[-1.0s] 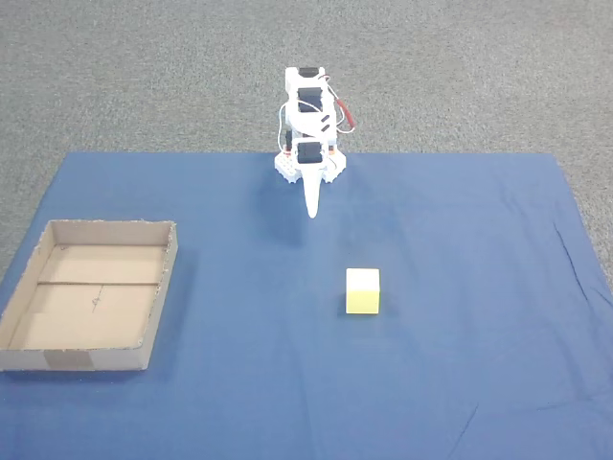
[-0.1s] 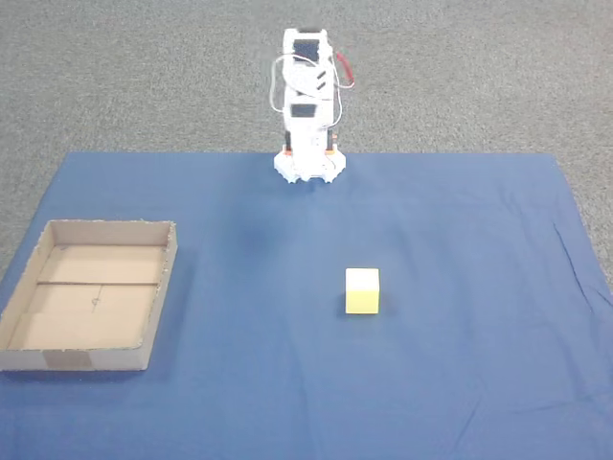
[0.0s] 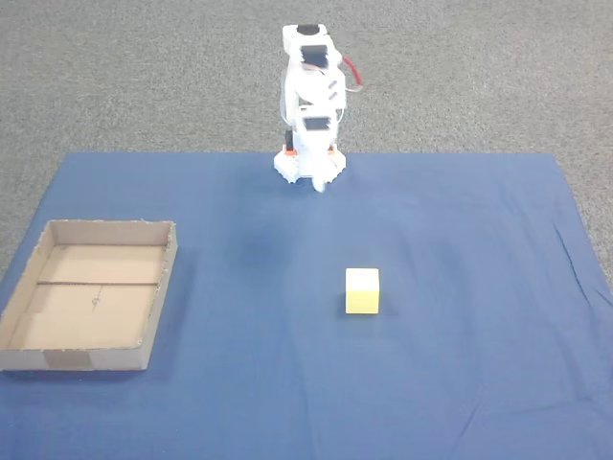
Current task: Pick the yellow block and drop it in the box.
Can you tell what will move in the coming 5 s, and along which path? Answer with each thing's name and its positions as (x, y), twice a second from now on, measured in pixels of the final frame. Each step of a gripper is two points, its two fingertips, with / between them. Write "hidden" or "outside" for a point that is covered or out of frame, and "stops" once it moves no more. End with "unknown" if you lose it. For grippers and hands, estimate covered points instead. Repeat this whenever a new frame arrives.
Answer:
yellow block: (362, 290) (362, 290) (364, 287) (267, 124) (117, 239) (99, 269) (96, 275) stops
white robot gripper: (320, 191)/(319, 185) (362, 271)/(354, 252) (364, 301)/(359, 278) (270, 130)/(275, 125) (104, 242)/(126, 233) (113, 225)/(128, 224) (268, 212)/(271, 209) (308, 217)/(308, 213) stops

